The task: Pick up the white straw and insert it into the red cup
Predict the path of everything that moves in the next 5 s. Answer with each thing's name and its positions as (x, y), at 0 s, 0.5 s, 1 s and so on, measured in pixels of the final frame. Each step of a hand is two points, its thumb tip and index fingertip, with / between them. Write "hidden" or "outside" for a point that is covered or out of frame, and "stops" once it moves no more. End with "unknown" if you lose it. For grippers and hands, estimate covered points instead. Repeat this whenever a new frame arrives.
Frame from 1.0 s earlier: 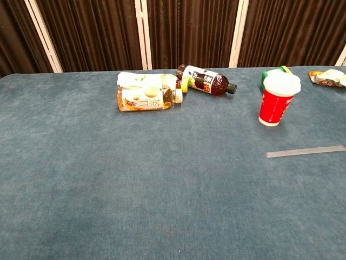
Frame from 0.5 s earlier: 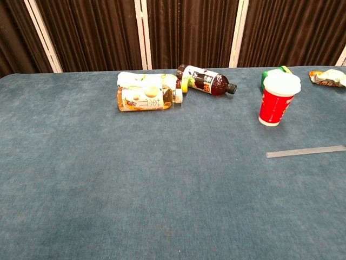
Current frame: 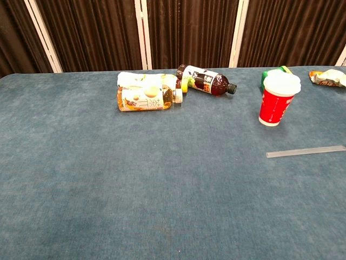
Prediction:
translucent white straw: (307, 151) (307, 151) (307, 151) (307, 151) (307, 151) (307, 151) (307, 151) (306, 152) (305, 152) (302, 135) (313, 51)
black and silver robot hand: outside outside outside (323, 129)/(318, 108) (307, 147)/(302, 132) (295, 154)/(291, 142) (288, 155)/(286, 146) (286, 156)/(285, 149) (285, 155)/(284, 149) (281, 137)/(280, 130) (304, 29)/(308, 25)

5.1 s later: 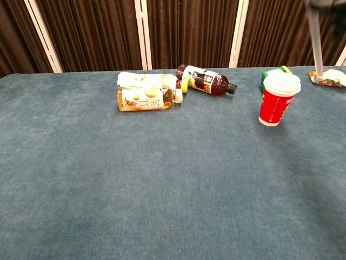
translucent white straw: (315, 32) (310, 3) (307, 26) (310, 34) (317, 36) (315, 38) (312, 44) (305, 59) (291, 90) stops
black and silver robot hand: (309, 4)/(315, 1) outside (324, 0)/(328, 0) (325, 4)/(329, 2) (330, 9)/(335, 5) (326, 12)/(331, 9) (322, 22)/(327, 19) (312, 31)/(320, 31) (304, 38)/(317, 44) outside outside

